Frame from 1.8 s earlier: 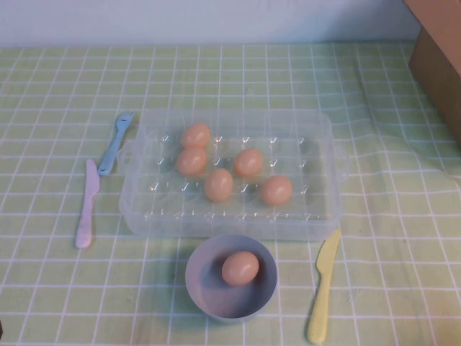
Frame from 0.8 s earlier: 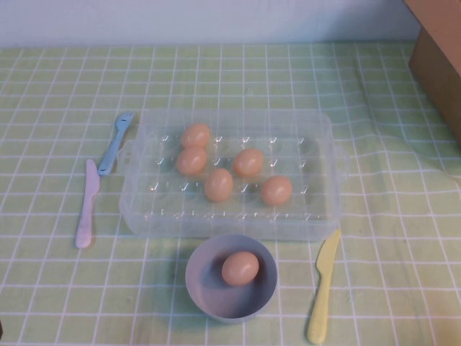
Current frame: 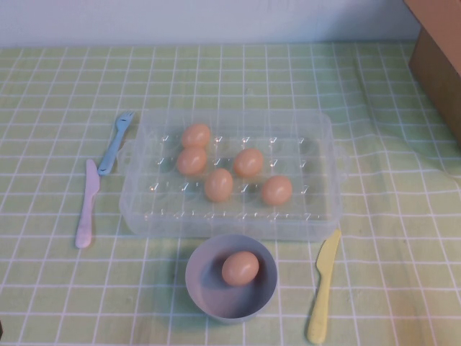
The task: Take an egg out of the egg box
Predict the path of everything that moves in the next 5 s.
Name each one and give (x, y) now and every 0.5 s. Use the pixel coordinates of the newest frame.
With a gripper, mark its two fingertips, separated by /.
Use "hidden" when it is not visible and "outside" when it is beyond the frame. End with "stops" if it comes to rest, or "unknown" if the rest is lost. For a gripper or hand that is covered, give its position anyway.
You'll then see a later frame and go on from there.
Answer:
brown egg: (277, 190) (277, 190) (277, 190) (277, 190) (277, 190) (277, 190) (277, 190) (277, 190) (277, 190) (273, 158) (245, 208)
robot's right gripper: outside outside outside (443, 254)/(443, 254) (315, 207)/(316, 206) (269, 199)/(298, 178) (256, 192)/(285, 171) (259, 202)/(287, 183) (264, 197)/(286, 182) (259, 160)/(284, 145) (219, 250)/(241, 225)

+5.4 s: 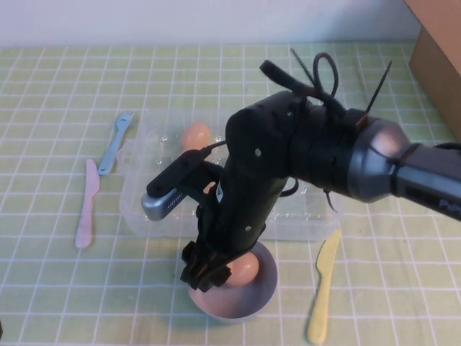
brown egg: (218, 265) (215, 276) (214, 286) (214, 292) stops
robot's right gripper: (203, 280)/(224, 254) (202, 289)/(223, 264) (199, 292)/(220, 266) (198, 292)/(223, 261) (253, 231)/(254, 230) (379, 260)/(379, 259) outside outside outside outside outside

